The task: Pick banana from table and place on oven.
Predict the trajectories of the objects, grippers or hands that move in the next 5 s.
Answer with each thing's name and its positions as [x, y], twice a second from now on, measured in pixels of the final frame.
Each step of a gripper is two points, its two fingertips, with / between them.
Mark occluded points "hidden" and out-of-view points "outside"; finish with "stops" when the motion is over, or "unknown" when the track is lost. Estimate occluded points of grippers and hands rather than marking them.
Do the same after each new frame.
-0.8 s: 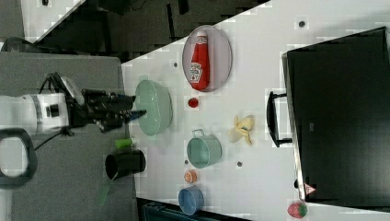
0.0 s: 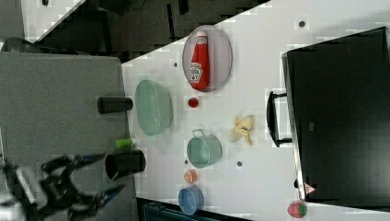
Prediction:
yellow plush peeled banana: [243, 128] [243, 128] [243, 128] [241, 128] [231, 126] [221, 123] [207, 120] [177, 109] [186, 105] [239, 110] [292, 115]
black robot gripper: [105, 156]/[125, 186] [145, 145]/[164, 171] [186, 135]/[202, 157] [221, 125]/[236, 143] [217, 124]/[230, 139] [212, 123]/[224, 134] [203, 120]/[214, 129] [170, 111]/[182, 121] [177, 107]/[192, 119] [225, 108]/[240, 127] [273, 110]/[288, 135]

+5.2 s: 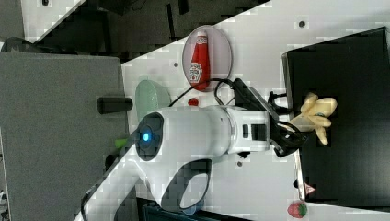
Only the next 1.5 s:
black robot gripper: [292, 110]/[308, 138] [240, 108]/[260, 137] [173, 111]/[191, 135] [105, 115]/[121, 133]

